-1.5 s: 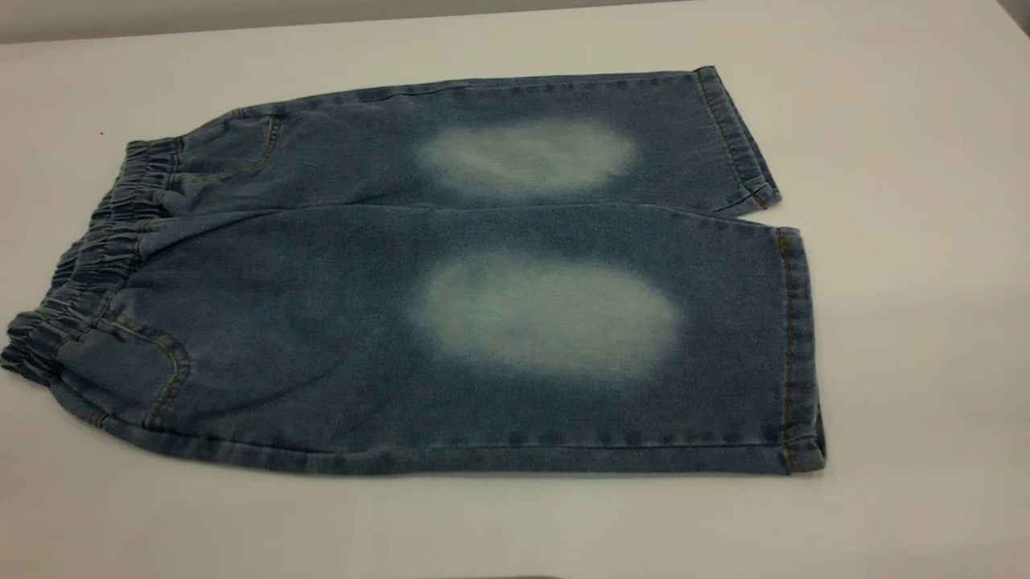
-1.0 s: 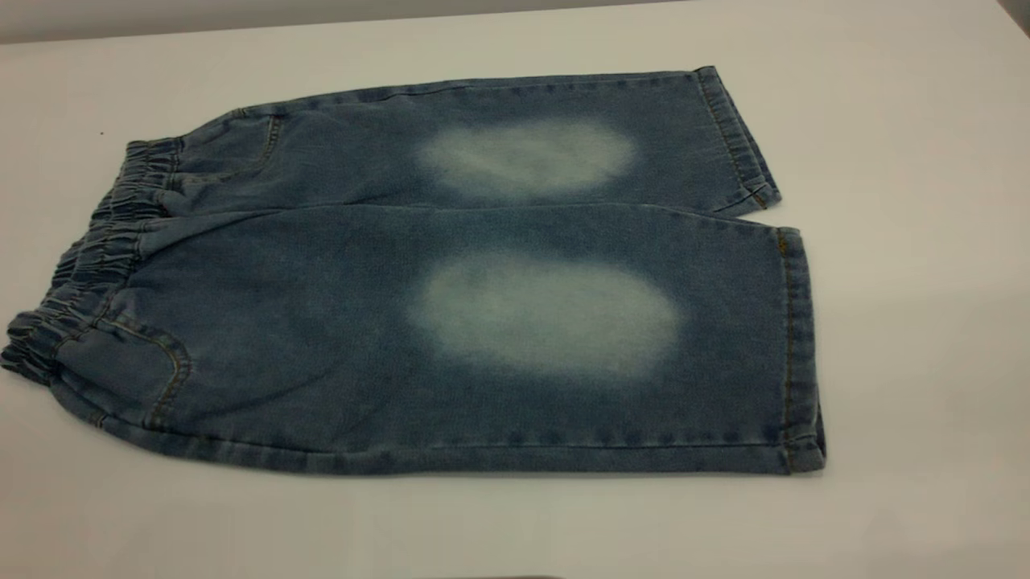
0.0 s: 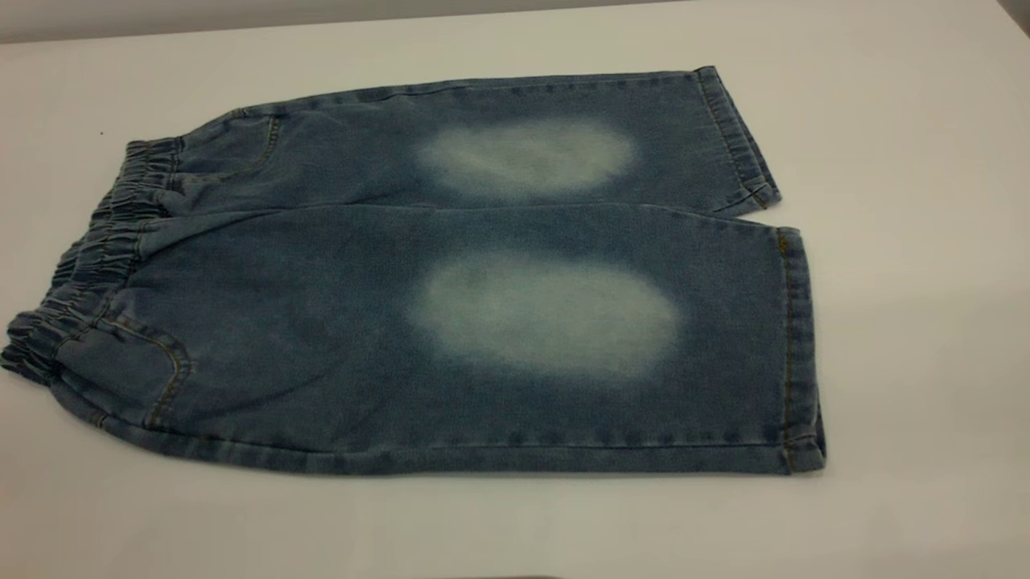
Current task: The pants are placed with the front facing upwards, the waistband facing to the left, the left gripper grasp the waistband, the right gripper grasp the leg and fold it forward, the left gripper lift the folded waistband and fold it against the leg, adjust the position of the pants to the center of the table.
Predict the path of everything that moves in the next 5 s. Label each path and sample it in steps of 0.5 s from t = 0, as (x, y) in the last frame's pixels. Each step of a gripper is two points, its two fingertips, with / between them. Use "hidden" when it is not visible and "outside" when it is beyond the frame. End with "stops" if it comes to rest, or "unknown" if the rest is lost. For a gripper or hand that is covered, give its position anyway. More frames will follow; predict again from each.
robot's left gripper: outside outside outside outside outside/(44, 237) (34, 321)/(113, 291) (85, 325)/(130, 306) (127, 285)/(138, 281) (162, 272)/(175, 269) (160, 277)/(172, 274) (158, 281)/(171, 278)
robot's right gripper: outside outside outside outside (929, 130)/(997, 168) (928, 123)/(995, 161) (928, 123)/(995, 162) (880, 309)/(946, 361) (774, 425)/(841, 466) (732, 416)/(793, 453) (742, 383)/(753, 390)

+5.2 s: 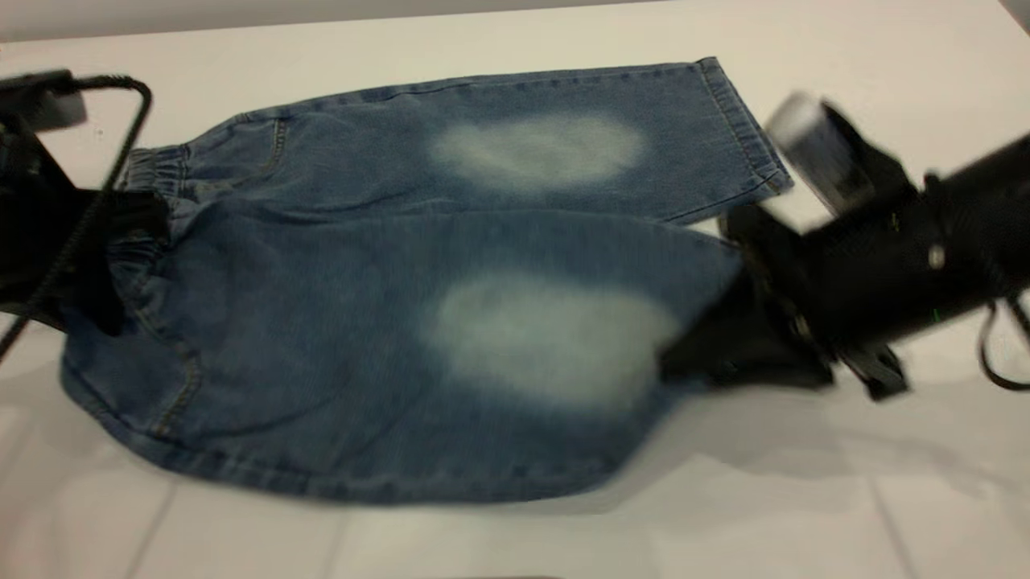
blue denim pants: (423, 285) (430, 211) (434, 159) (432, 152) (435, 142) (431, 141) (420, 134) (416, 132) (419, 135) stops
robot's left gripper: (141, 289)/(154, 286) (129, 138)/(142, 132) (127, 105)/(136, 96) (180, 96)/(185, 86) (204, 99)/(209, 88) (186, 105)/(215, 54) (154, 19)/outside (64, 39)/(118, 16) (19, 128)/(81, 123) (19, 172)/(87, 152) (101, 169)/(142, 125)
robot's right gripper: (691, 348)/(694, 351) (656, 82)/(657, 87) (665, 21)/(667, 26) (650, 57)/(651, 61) (665, 52)/(666, 57) (656, 33)/(662, 60) outside outside outside outside outside

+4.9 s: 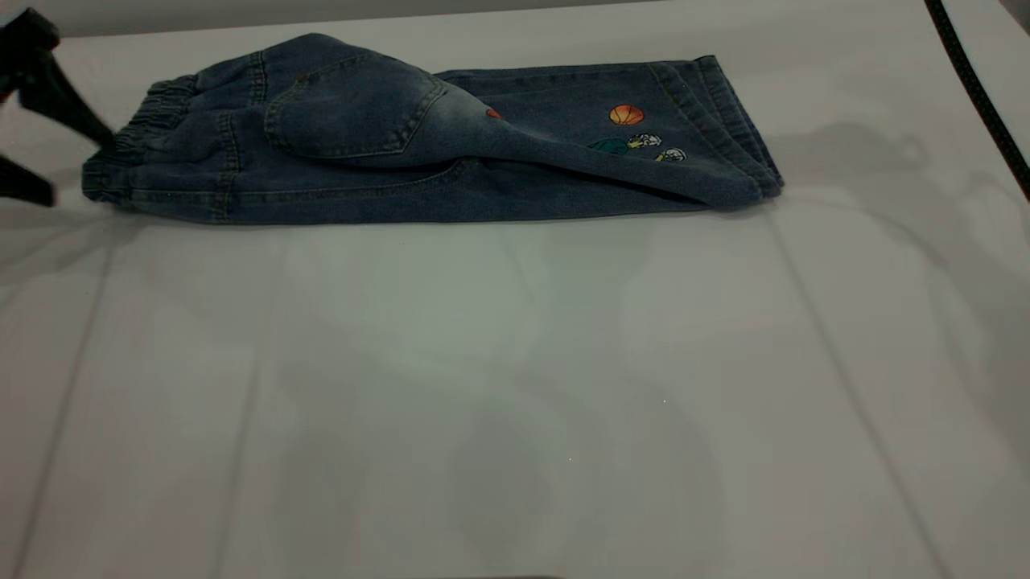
blue denim pants: (423, 138) (423, 138) (423, 138) (423, 138) (429, 130) (441, 118) (442, 126) (458, 131) (483, 143) (509, 155) (525, 163)
robot's left gripper: (68, 166)/(115, 125) (115, 187)/(156, 141) (97, 195)/(140, 152) (127, 200)/(163, 155) (161, 169)/(168, 162) outside outside outside outside outside (525, 63)/(536, 62)
robot's right gripper: outside outside outside outside outside outside (361, 81)/(399, 103) (439, 50)/(473, 70) (472, 149)/(505, 162) outside outside

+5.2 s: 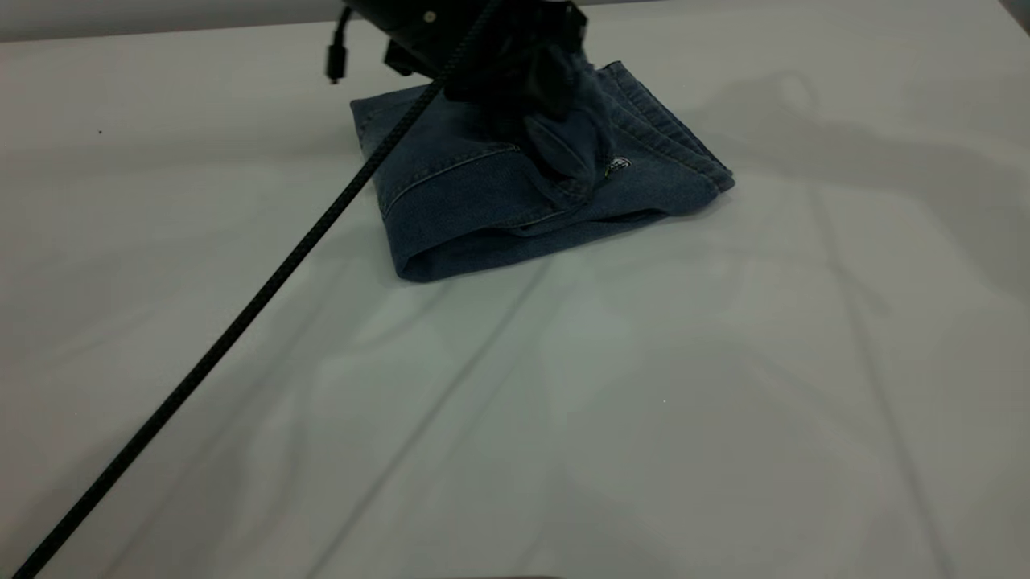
blue denim pants: (525, 166) (534, 161) (538, 159) (537, 162) (523, 198) (511, 218) stops
robot's left gripper: (556, 78)/(579, 77) outside outside outside outside outside outside outside outside outside outside
robot's right gripper: outside outside outside (536, 119)/(578, 101) (523, 212)/(570, 204) (492, 206)/(541, 213) outside outside outside outside outside

